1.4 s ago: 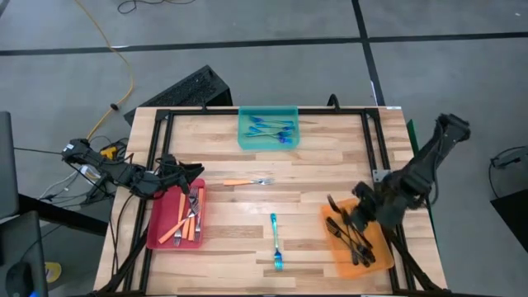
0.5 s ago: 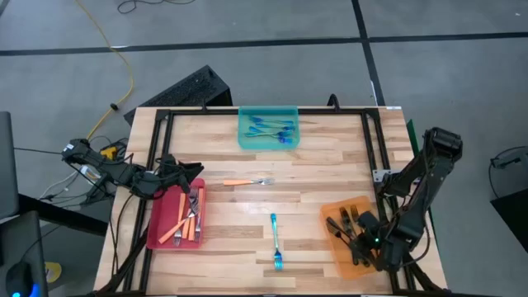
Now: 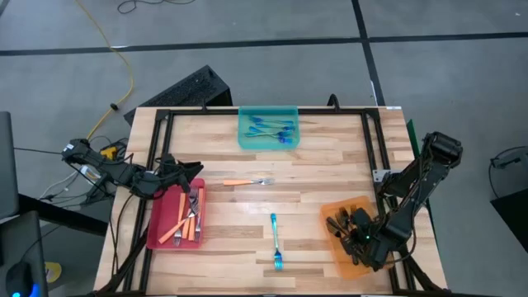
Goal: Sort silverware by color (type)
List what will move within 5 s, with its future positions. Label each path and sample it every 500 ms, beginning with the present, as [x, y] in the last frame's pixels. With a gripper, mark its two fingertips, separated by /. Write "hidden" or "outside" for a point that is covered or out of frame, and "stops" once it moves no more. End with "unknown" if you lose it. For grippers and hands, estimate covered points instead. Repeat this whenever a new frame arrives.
robot's right gripper: [351, 235]/[352, 234] [348, 229]/[349, 229] [347, 231]/[349, 230] [347, 232]/[350, 230] [349, 233]/[352, 230] [323, 234]/[325, 230] [292, 223]/[292, 216] [267, 194]/[269, 181] [250, 180]/[251, 168] [247, 180]/[247, 169] [248, 185]/[249, 174]

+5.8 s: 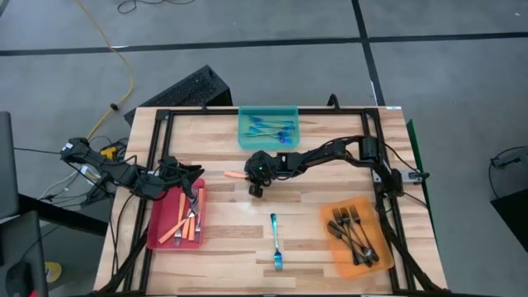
orange-handled fork: [248, 177] [246, 175] [238, 169] [222, 154] [210, 154] [203, 182] [197, 210] [191, 219] [182, 208] [179, 202] [181, 202]
robot's left gripper: [202, 166]/[204, 169] [202, 168]/[204, 170] [202, 168]/[204, 170] [203, 169]/[205, 172] [203, 169]/[205, 172] [203, 169]/[205, 172] [202, 171]/[204, 173] [197, 163]/[199, 166] [186, 154]/[188, 157] [182, 151]/[184, 154] [181, 150]/[183, 153]
robot's right gripper: [250, 178]/[251, 176] [245, 177]/[246, 175] [233, 171]/[234, 168] [221, 156]/[222, 153] [206, 141]/[207, 138] [186, 174]/[186, 171] [202, 231]/[199, 228] [193, 222]/[191, 219] [182, 208]/[181, 205] [174, 207]/[173, 203] [183, 199]/[182, 197]

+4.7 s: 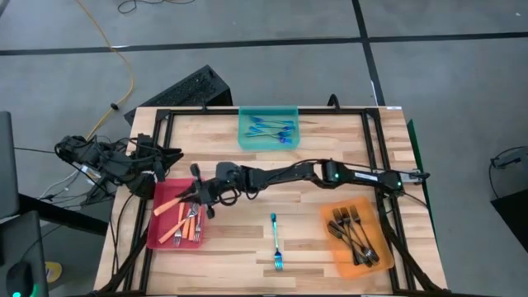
orange-handled fork: [180, 200] [182, 203] [185, 207] [187, 212] [190, 216] [191, 217] [190, 217] [186, 220] stops
robot's right gripper: [177, 201]/[176, 198] [186, 201]/[185, 199] [188, 210]/[187, 208] [195, 210]/[193, 210] [196, 209]/[194, 208] [196, 209]/[193, 208] [195, 209]/[192, 208] [193, 206]/[190, 204] [189, 206]/[186, 203] [196, 188]/[195, 184] [252, 196]/[252, 191]

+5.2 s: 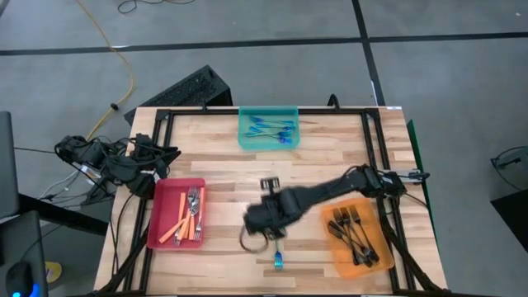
iridescent blue fork: [276, 243] [276, 243] [276, 243] [276, 243] [276, 243] [276, 243] [273, 242] [261, 237] [246, 226] [231, 211] [225, 191]
robot's right gripper: [269, 207]/[268, 201] [294, 259]/[289, 255] [277, 256]/[272, 253] [279, 244]/[272, 242] [280, 242]/[271, 239] [281, 238]/[271, 236] [276, 235]/[272, 234] [263, 237]/[262, 236] [244, 224]/[243, 222] [234, 215]/[233, 213] [225, 189]/[225, 187]

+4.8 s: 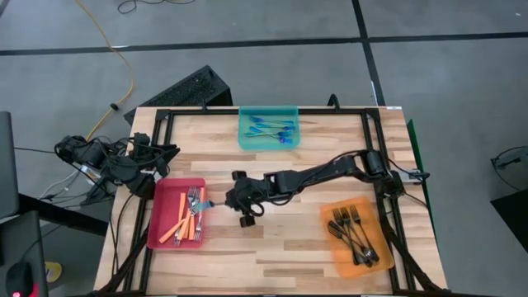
iridescent blue fork: [221, 204] [231, 171] [242, 141] [257, 122] [268, 117] [272, 121] [271, 123] [269, 126] [266, 131] stops
robot's left gripper: [177, 146]/[180, 149] [178, 148]/[180, 150] [177, 148]/[180, 150] [177, 148]/[180, 150] [177, 148]/[180, 150] [177, 147]/[180, 150] [176, 146]/[179, 149] [175, 145]/[178, 147] [175, 145]/[178, 148] [175, 145]/[178, 147] [179, 157]/[182, 160]
robot's right gripper: [226, 204]/[226, 201] [233, 171]/[233, 169] [244, 143]/[244, 140] [261, 123]/[261, 121] [266, 119]/[266, 118] [275, 124]/[276, 122] [271, 127]/[271, 125] [268, 130]/[268, 128] [269, 134]/[269, 132] [267, 132]/[268, 126] [272, 124]/[273, 116]

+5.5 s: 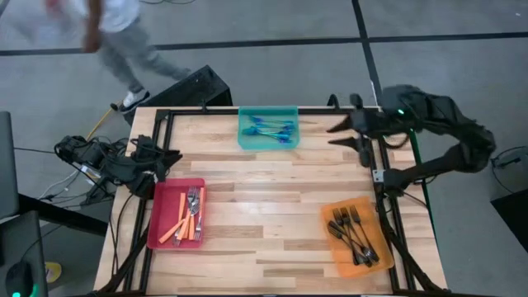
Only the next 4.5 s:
robot's left gripper: [181, 150]/[183, 153] [180, 146]/[181, 150] [195, 184]/[192, 189] [199, 189]/[196, 194] [201, 184]/[199, 190] stops
robot's right gripper: [327, 143]/[325, 133] [329, 156]/[329, 148] [337, 164]/[336, 157] [331, 171]/[330, 165] [327, 173]/[327, 167] stops

